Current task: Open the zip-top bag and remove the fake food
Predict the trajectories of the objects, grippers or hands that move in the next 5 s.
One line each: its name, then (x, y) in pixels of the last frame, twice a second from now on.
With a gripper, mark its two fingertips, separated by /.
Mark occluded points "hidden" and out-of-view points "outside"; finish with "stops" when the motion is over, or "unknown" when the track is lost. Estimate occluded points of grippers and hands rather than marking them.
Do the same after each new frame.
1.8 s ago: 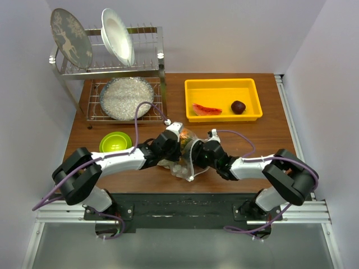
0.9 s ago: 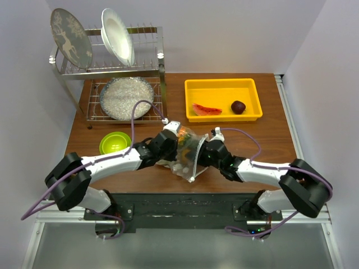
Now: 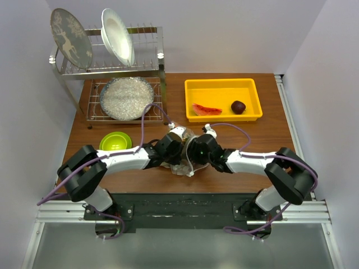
brown toy kiwi: (185, 155) (195, 154) (213, 124) (220, 102) (223, 95) (225, 92) stops
toy pineapple: (186, 139) (185, 138) (186, 140) (185, 140) (183, 139) (182, 137) (179, 136) (178, 135) (178, 135) (179, 134) (185, 140)
green toy cabbage: (168, 156) (167, 155) (166, 154) (164, 154) (162, 153) stops
robot's left gripper: (180, 159)/(180, 159) (175, 156)/(175, 156) (175, 155)/(175, 155) (177, 148)/(177, 148) (171, 137)/(174, 138) (165, 137)/(166, 137) (161, 145)/(163, 146) (163, 146)/(163, 146) stops
robot's right gripper: (184, 156)/(190, 158) (193, 156)/(199, 157) (213, 129)/(220, 131) (219, 93)/(227, 97) (218, 98)/(229, 103) (209, 149)/(217, 151) (192, 149)/(199, 152) (190, 142)/(196, 146) (182, 141)/(188, 144) (185, 141)/(185, 141) (195, 147)/(195, 147)

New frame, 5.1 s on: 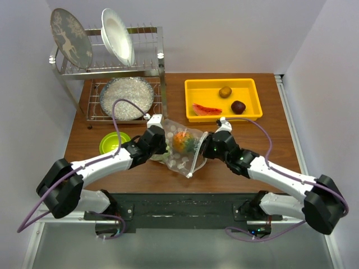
toy pineapple: (187, 143) (197, 150) (210, 144) (217, 121) (204, 98) (203, 92) (205, 98) stops
robot's left gripper: (165, 145)/(165, 145) (165, 143)/(165, 143) (163, 142)/(163, 142) (163, 142)/(163, 142) (164, 143)/(164, 143) (165, 145)/(165, 145) (156, 141)/(163, 142) (149, 145)/(153, 145) (152, 144)/(152, 144) (152, 151)/(152, 151) (152, 151)/(152, 151)
robot's right gripper: (197, 148)/(197, 148) (207, 153)/(208, 153) (221, 149)/(221, 149) (229, 129)/(230, 129) (214, 91)/(214, 91) (208, 91)/(213, 93) (218, 90)/(228, 94) (203, 155)/(205, 156) (197, 154)/(200, 155) (204, 156)/(207, 157) (206, 152)/(206, 152)

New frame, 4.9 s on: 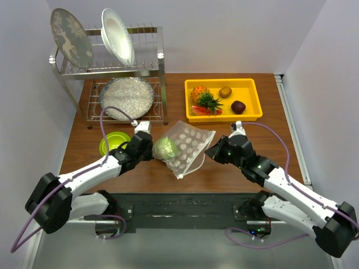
clear polka-dot zip-top bag: (184, 148) (186, 150) (188, 152) (189, 156) (190, 156) (191, 155) (193, 152) (194, 153) (194, 153) (193, 149) (191, 148)
green toy cabbage: (166, 149) (168, 149) (170, 149) (171, 150) (172, 150) (172, 150) (173, 152) (175, 152) (175, 151) (176, 148) (186, 144)
robot's left gripper: (152, 151)/(152, 151) (156, 144)/(156, 144) (155, 142)/(160, 143) (153, 143)/(160, 142) (153, 142)/(162, 141) (153, 142)/(163, 141) (157, 146)/(166, 146) (157, 150)/(165, 151) (158, 155)/(164, 156) (165, 152)/(165, 152) (164, 144)/(164, 144)
robot's right gripper: (206, 151)/(206, 151) (205, 153)/(205, 153) (209, 157)/(210, 157) (206, 162)/(207, 163) (214, 170)/(215, 170) (208, 171)/(209, 171) (200, 163)/(201, 164) (197, 162)/(198, 163) (197, 162)/(199, 163) (196, 160)/(198, 161) (201, 160)/(202, 161)

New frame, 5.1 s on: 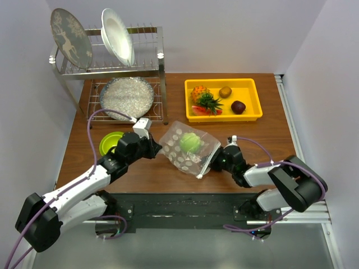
clear polka-dot zip-top bag: (190, 148) (186, 151) (185, 152) (184, 153) (184, 154) (185, 158) (188, 159) (194, 161) (194, 162) (192, 163) (190, 162)
green toy cabbage: (190, 143) (187, 142) (190, 142) (190, 143) (190, 145) (192, 149) (195, 150) (202, 154) (203, 156) (201, 156) (200, 157)
robot's left gripper: (161, 146)/(161, 146) (152, 142)/(158, 142) (180, 131)/(180, 131) (182, 129)/(182, 129) (185, 133)/(185, 133) (183, 143)/(183, 143) (182, 146)/(182, 146) (181, 147)/(181, 147) (177, 147)/(177, 147) (175, 149)/(175, 149) (175, 143)/(179, 143)
robot's right gripper: (200, 159)/(201, 160) (200, 155)/(201, 156) (199, 155)/(201, 156) (196, 153)/(202, 156) (193, 147)/(202, 152) (189, 148)/(200, 154) (191, 148)/(198, 151) (202, 153)/(208, 155) (201, 155)/(213, 158) (197, 153)/(210, 157) (196, 152)/(210, 156)

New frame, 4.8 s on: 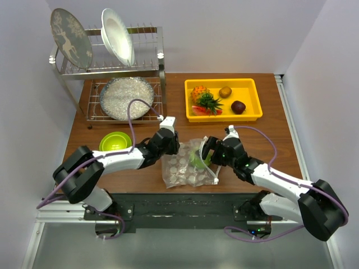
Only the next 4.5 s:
green toy cabbage: (200, 157) (199, 157) (200, 157) (207, 154) (221, 136) (233, 96) (236, 92) (241, 93) (243, 94) (245, 95)
robot's left gripper: (174, 144)/(179, 145) (180, 144)/(180, 144) (174, 162)/(174, 162) (174, 160)/(174, 160) (173, 160)/(173, 160) (179, 154)/(179, 154) (183, 145)/(183, 145) (175, 139)/(185, 142) (168, 137)/(185, 140) (166, 137)/(183, 141)
robot's right gripper: (196, 152)/(210, 156) (197, 152)/(209, 156) (198, 152)/(209, 156) (205, 150)/(215, 154) (220, 135)/(232, 138) (233, 88)/(242, 94) (236, 86)/(246, 93) (237, 80)/(252, 91) (223, 117)/(239, 124) (226, 133)/(242, 140)

